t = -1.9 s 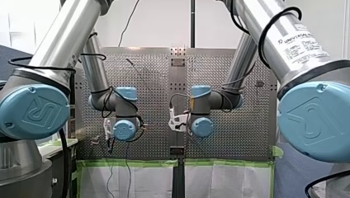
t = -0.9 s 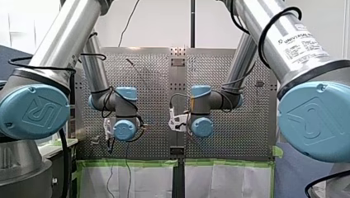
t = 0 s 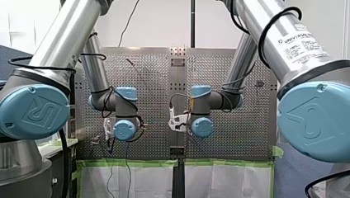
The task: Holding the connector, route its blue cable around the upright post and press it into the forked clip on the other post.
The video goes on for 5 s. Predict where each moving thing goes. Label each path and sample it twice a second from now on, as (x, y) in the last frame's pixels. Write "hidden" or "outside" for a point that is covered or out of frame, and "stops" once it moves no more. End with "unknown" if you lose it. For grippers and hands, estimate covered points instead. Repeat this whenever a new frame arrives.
blue cable with connector: (129, 143) (129, 143) (129, 143) (129, 143) (129, 143) (129, 143) (129, 144) (130, 144) (125, 149) (122, 151) (123, 145)
robot's left gripper: (137, 121) (137, 121) (137, 121) (137, 121) (137, 121) (137, 121) (137, 121) (137, 121) (132, 130) (130, 137) (132, 126)
robot's right gripper: (188, 117) (188, 117) (188, 117) (188, 117) (188, 117) (188, 117) (184, 120) (183, 122) (183, 122) (186, 123) (194, 111)

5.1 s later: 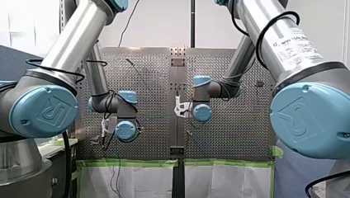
blue cable with connector: (123, 143) (123, 134) (122, 123) (122, 117) (121, 110) (119, 106) (118, 102) (115, 101) (112, 101) (112, 102) (114, 105)
robot's left gripper: (132, 123) (133, 108) (130, 97) (127, 81) (122, 65) (119, 48) (118, 47) (115, 52) (108, 54) (112, 63) (114, 65)
robot's right gripper: (193, 106) (186, 81) (181, 58) (180, 70) (174, 69) (169, 60) (167, 53) (169, 54) (170, 54) (170, 57) (171, 61)

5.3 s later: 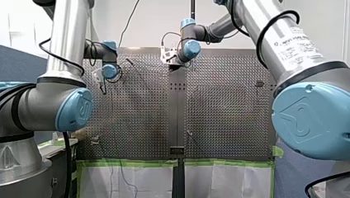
blue cable with connector: (115, 106) (118, 109) (121, 112) (123, 114) (124, 116) (127, 119) (131, 121) (134, 123) (136, 123) stops
robot's left gripper: (115, 70) (117, 78) stops
robot's right gripper: (172, 66) (174, 80) (173, 94) (172, 106) (174, 119) (173, 135) (178, 152) (188, 174) (195, 176) (196, 165) (201, 164)

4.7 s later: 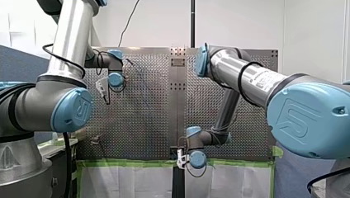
robot's left gripper: (119, 81) (119, 80) (119, 81) (119, 81) (119, 81) (118, 82) (117, 84) (115, 87) (109, 88) (108, 75) (108, 56)
robot's right gripper: (198, 161) (202, 162) (204, 152) (211, 139) (212, 132) (213, 139) stops

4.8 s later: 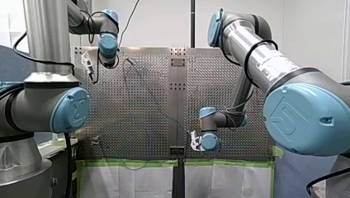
robot's left gripper: (108, 63) (108, 48) (110, 36) (116, 35) (123, 43) (125, 46) (129, 53) (136, 56) (146, 61) (146, 64) (141, 67)

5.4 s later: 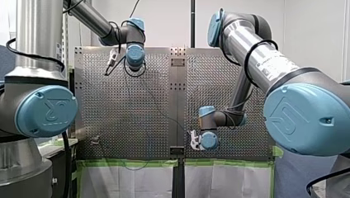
blue cable with connector: (140, 119) (140, 119) (140, 119) (140, 119) (140, 119) (140, 118) (140, 118) (141, 115) (140, 113) stops
robot's left gripper: (136, 67) (137, 68) (137, 63) (141, 69) (140, 65) (140, 58) (142, 64) (141, 55) (140, 45) (141, 47) (141, 55)

